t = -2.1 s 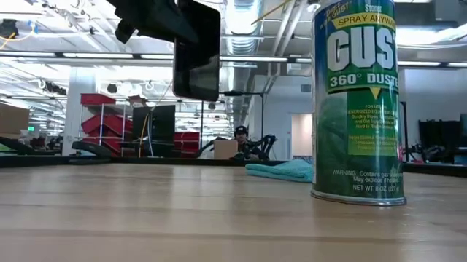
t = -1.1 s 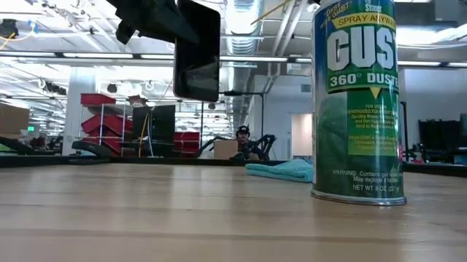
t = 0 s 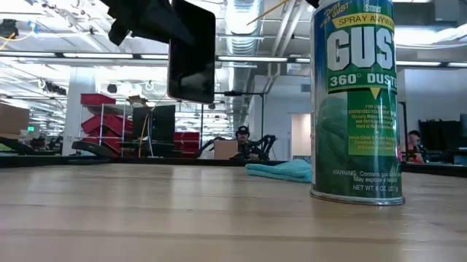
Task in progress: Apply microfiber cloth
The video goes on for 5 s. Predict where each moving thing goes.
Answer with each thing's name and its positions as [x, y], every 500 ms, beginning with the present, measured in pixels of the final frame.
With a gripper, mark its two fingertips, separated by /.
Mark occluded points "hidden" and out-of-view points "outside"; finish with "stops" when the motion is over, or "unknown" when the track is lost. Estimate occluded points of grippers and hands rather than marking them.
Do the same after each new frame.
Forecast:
smartphone in pink case: [192, 52] [196, 49] [198, 54] [193, 53] [188, 60] [184, 66] [188, 71] [189, 75] [190, 72] [197, 58] [205, 43]
teal microfiber cloth: [296, 172] [296, 172] [296, 172] [296, 172] [296, 172] [296, 172] [296, 172] [294, 172] [287, 163] [272, 124] [257, 86]
green air duster can: [355, 99] [356, 99] [345, 99] stops
left gripper: [194, 43]/[189, 46] [198, 38]/[193, 41] [200, 43]/[195, 46] [195, 44]/[190, 47] [189, 52]/[185, 54] [184, 60]/[180, 62] [188, 65]/[183, 67] [189, 69]/[185, 71] [190, 66]/[186, 68] [197, 51]/[192, 53] [203, 35]/[199, 39]
right gripper: outside outside outside outside outside [330, 80]/[336, 91] [334, 110]/[338, 119] [323, 144]/[330, 148] [307, 157]/[316, 156] [283, 112]/[290, 111] [259, 66]/[264, 67]

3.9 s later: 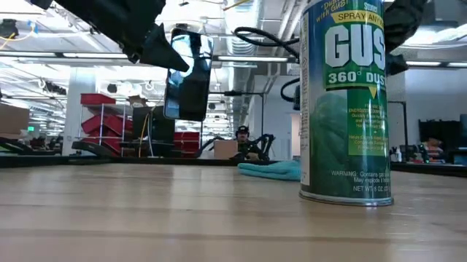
smartphone in pink case: [189, 75] [196, 61] [203, 46] [210, 32] [210, 30] [210, 28] [211, 26] stops
teal microfiber cloth: [290, 171] [275, 132] [260, 93] [244, 55] [223, 56] [216, 56] [221, 61] [226, 55] [228, 51] [225, 51] [228, 39]
left gripper: [189, 69]/[185, 71] [195, 54]/[191, 56] [202, 38]/[197, 41] [208, 23]/[204, 27] [208, 22]/[204, 26] [209, 20]/[204, 25] [210, 17]/[205, 21] stops
right gripper: [312, 167]/[321, 164] [288, 121]/[295, 120] [264, 75]/[269, 76] [239, 29]/[243, 32] [223, 27]/[227, 30] [218, 27]/[222, 30] [225, 33]/[229, 36] [231, 27]/[235, 30] [232, 22]/[236, 25] [230, 23]/[233, 26] [225, 7]/[229, 9]

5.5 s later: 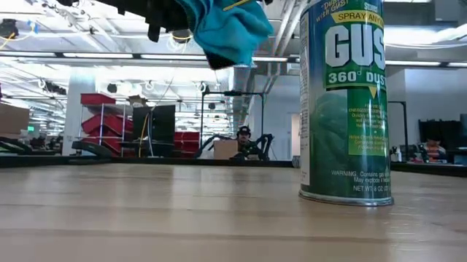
smartphone in pink case: [213, 26] [212, 37] [210, 47] [210, 48] [209, 50] [194, 48] [174, 63] [147, 98] [122, 124] [98, 145] [84, 160]
teal microfiber cloth: [226, 18] [260, 51] [309, 95] [341, 119] [349, 155] [339, 166] [333, 173] stops
left gripper: [212, 18]/[207, 23] [211, 30]/[206, 33] [210, 40]/[206, 43] [209, 41]/[205, 44] [208, 43]/[204, 46] [192, 41]/[189, 44] [171, 55]/[167, 58] [146, 87]/[141, 92] [135, 117]/[129, 121] [123, 142]/[117, 148] [101, 152]/[100, 161]
right gripper: outside outside [309, 64]/[312, 67] [339, 95]/[343, 98] [348, 146]/[352, 148] [347, 140]/[352, 144] stops

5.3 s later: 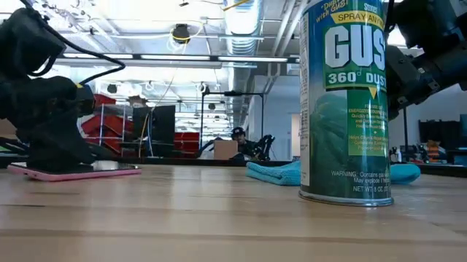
smartphone in pink case: [74, 170] [86, 173] stops
left gripper: [95, 159]/[97, 166] [103, 162]/[111, 155] [109, 137]/[113, 131] [113, 95]/[117, 96] [120, 78]/[121, 81] [128, 74]/[129, 76] [131, 81]/[131, 84] [131, 84]/[131, 87] [129, 71]/[129, 73] [113, 49]/[113, 52] [112, 43]/[112, 46]
right gripper: [346, 136]/[352, 141] [346, 129]/[352, 134] [350, 117]/[355, 122] [355, 114]/[359, 118] [352, 103]/[355, 106] [344, 81]/[347, 85] [350, 74]/[354, 77] [363, 74]/[366, 77] [371, 76]/[374, 79] stops

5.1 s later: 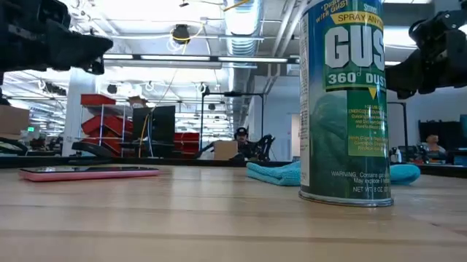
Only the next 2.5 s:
left gripper: [112, 42]/[112, 45] [120, 54]/[120, 57] [123, 58]/[123, 61] stops

